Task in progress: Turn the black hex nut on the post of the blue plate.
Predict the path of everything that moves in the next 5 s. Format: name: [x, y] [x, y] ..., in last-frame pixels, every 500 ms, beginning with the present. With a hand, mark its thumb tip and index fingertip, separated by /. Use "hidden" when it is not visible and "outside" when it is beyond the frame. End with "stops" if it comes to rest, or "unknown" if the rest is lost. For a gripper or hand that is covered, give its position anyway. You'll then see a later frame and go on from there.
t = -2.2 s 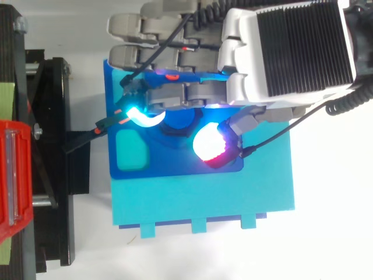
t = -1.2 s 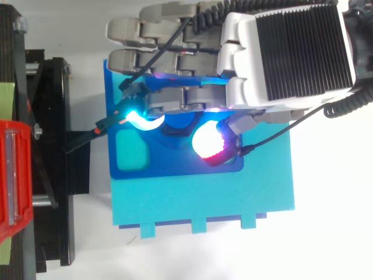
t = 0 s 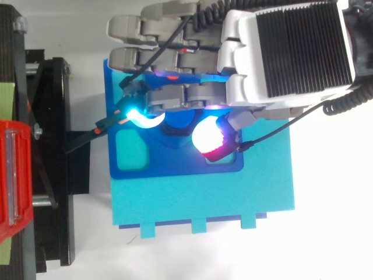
five-fingered robot hand: [204, 136]/[147, 117] [206, 141]/[147, 120] [207, 140]/[148, 121] [202, 141]/[144, 124] [198, 142]/[140, 127] [199, 143]/[142, 123] [201, 145]/[144, 119] [201, 149]/[145, 118] [204, 152]/[146, 118] [205, 152]/[147, 116] [205, 148]/[150, 113]

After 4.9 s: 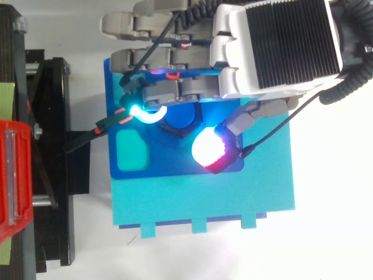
five-fingered robot hand: [205, 148]/[150, 113] [205, 147]/[150, 111] [207, 144]/[151, 108] [214, 140]/[154, 104] [221, 137]/[157, 100] [227, 134]/[160, 97] [231, 132]/[163, 95] [235, 129]/[167, 92] [239, 124]/[176, 86] [247, 117]/[192, 79] [255, 114]/[203, 75]

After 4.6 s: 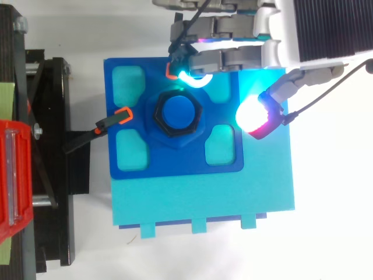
five-fingered robot hand: [249, 116]/[196, 78] [257, 113]/[205, 74] [261, 112]/[207, 74] [257, 117]/[196, 80] [233, 135]/[165, 100] [217, 150]/[152, 123] [204, 155]/[140, 132] [203, 163]/[140, 131] [201, 165]/[140, 128] [198, 156]/[140, 123] [194, 145]/[140, 118]

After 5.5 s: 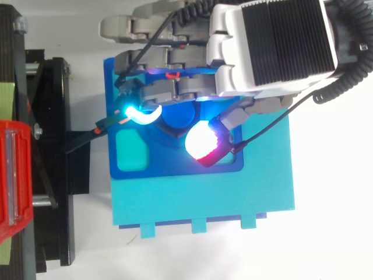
five-fingered robot hand: [198, 141]/[145, 113] [200, 140]/[146, 112] [207, 142]/[148, 110] [213, 143]/[150, 107] [222, 138]/[159, 100] [228, 135]/[164, 97] [231, 132]/[165, 93] [240, 125]/[174, 85] [244, 123]/[177, 80] [242, 122]/[175, 86] [240, 121]/[172, 92]

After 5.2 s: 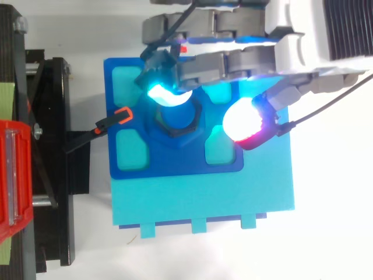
five-fingered robot hand: [239, 121]/[171, 94] [225, 132]/[158, 107] [210, 142]/[145, 121] [199, 150]/[135, 130] [203, 147]/[139, 123] [206, 143]/[143, 116] [209, 140]/[145, 112] [209, 134]/[147, 108] [212, 131]/[149, 106] [214, 127]/[150, 102] [215, 123]/[151, 98]

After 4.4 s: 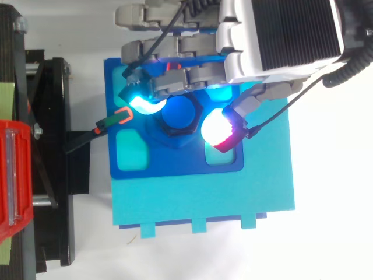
five-fingered robot hand: [214, 128]/[150, 103] [215, 124]/[151, 99] [216, 122]/[152, 96] [221, 121]/[154, 94] [226, 117]/[159, 91] [234, 113]/[166, 86] [240, 109]/[174, 82] [245, 108]/[182, 81] [254, 107]/[192, 78] [265, 106]/[200, 74] [253, 123]/[184, 88]

